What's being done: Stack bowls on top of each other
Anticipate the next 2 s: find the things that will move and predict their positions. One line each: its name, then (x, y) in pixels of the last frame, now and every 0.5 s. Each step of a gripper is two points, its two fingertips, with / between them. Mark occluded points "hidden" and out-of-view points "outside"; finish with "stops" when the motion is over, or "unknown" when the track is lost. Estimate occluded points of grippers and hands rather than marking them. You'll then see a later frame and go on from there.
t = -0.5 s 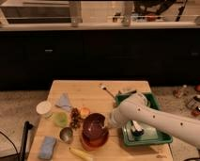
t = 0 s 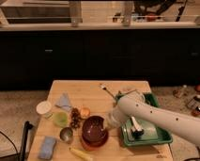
dark purple bowl: (93, 129) (94, 129) (94, 129) (96, 133) (96, 133)
robot's right gripper: (106, 128)/(105, 128) (108, 128)/(104, 128) (114, 127)/(98, 127) (116, 127)/(96, 127) (117, 126)/(97, 126)

